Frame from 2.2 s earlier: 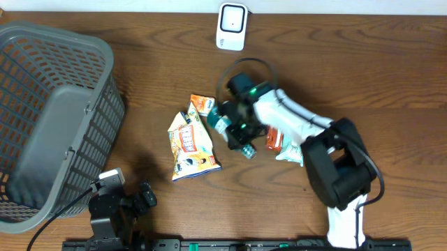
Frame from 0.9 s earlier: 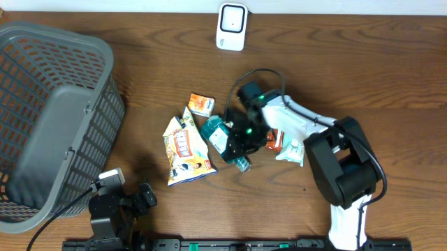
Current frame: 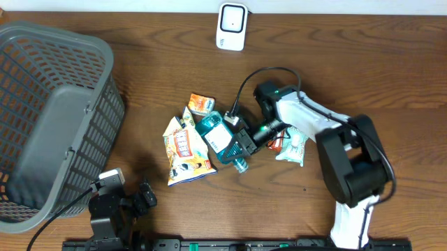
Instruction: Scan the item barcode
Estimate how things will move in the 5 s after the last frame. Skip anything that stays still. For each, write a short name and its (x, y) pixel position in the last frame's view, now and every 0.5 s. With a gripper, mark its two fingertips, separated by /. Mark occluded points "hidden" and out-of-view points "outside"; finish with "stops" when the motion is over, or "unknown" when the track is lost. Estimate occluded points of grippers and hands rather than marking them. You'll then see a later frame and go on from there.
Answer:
teal mouthwash bottle: (221, 140) (226, 136) (230, 135) (231, 128) (234, 104) (235, 53) (230, 29) (228, 16) (229, 22) hidden hidden
robot's right gripper: (224, 158)/(227, 157) (232, 157)/(235, 153) (234, 157)/(237, 153) (236, 157)/(238, 153) (240, 119)/(245, 114) (246, 75)/(253, 71) (245, 27)/(251, 22) (247, 25)/(253, 20) (258, 40)/(263, 34) (351, 48)/(359, 46) (430, 91)/(439, 92)

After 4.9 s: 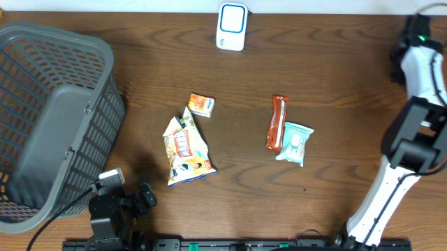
robot's right gripper: (420, 81)/(429, 81) outside (434, 111)/outside (415, 52)/outside (353, 50)/(391, 65) (294, 115)/(328, 124) (264, 128)/(289, 129) (284, 132)/(309, 136) (285, 139)/(304, 138) (294, 147)/(303, 144) (301, 146)/(301, 146)

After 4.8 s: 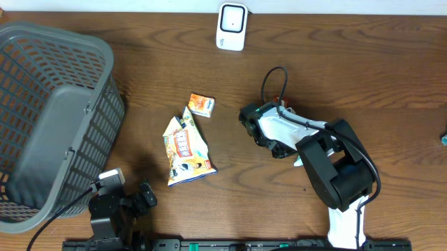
light teal wipes packet: (299, 143) (269, 139) (246, 138) (253, 144) (253, 143) (251, 140) (251, 142) (247, 145) (227, 146) (218, 143) (215, 147)
red snack bar: (278, 123) (268, 117) (259, 113) stops
robot's right gripper: (304, 146)/(304, 146) (266, 147)/(266, 147) (244, 140)/(244, 140) (241, 149)/(251, 140) (229, 146)/(248, 127) (240, 152)/(254, 138) (258, 145)/(260, 143) (245, 152)/(245, 152) (226, 152)/(226, 152) (218, 150)/(218, 150) (217, 155)/(217, 155)

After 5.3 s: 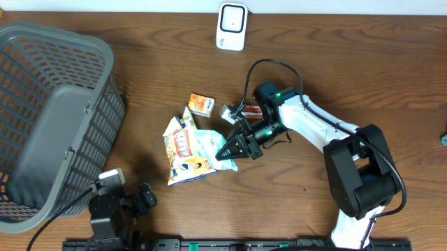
light teal wipes packet: (215, 150) (218, 141) (226, 111) (233, 73) (244, 37) (252, 10) (249, 12) (262, 14) (322, 30) (393, 62) (417, 98)
robot's right gripper: (217, 157)/(217, 157) (217, 146)/(217, 146) (228, 117)/(228, 117) (241, 79)/(241, 79) (256, 31)/(256, 31) (254, 17)/(254, 17) (251, 16)/(251, 16) (258, 18)/(258, 18) (334, 24)/(334, 24) (408, 81)/(408, 81) (425, 114)/(445, 121)

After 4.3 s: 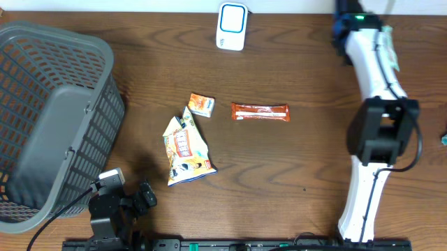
light teal wipes packet: (383, 48) (408, 84) (432, 119) stops
red snack bar: (261, 112) (261, 112) (261, 112) (261, 112) (261, 112) (261, 112) (261, 112) (261, 114) (264, 123) (259, 113) (257, 99)
robot's right gripper: (384, 57)/(384, 57) (426, 110)/(426, 110) (411, 105)/(445, 118) (392, 38)/(431, 57) (292, 57)/(332, 61) (255, 110)/(290, 105) (241, 105)/(268, 87) (254, 109)/(269, 98) (261, 119)/(261, 119) (254, 105)/(254, 105) (254, 98)/(254, 98)

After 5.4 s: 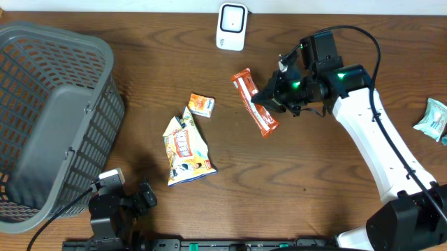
red snack bar: (255, 102) (252, 99) (249, 96) (236, 96) (238, 101) (245, 104) (251, 105) (259, 108) (261, 109) (261, 109) (267, 111)
robot's right gripper: (254, 100)/(254, 100) (251, 98)/(251, 98) (249, 96)/(249, 96) (244, 95)/(244, 95) (242, 101)/(254, 99) (252, 85)/(257, 86) (242, 89)/(242, 89) (250, 116)/(250, 116) (246, 103)/(265, 101) (259, 95)/(277, 94) (251, 104)/(265, 100)

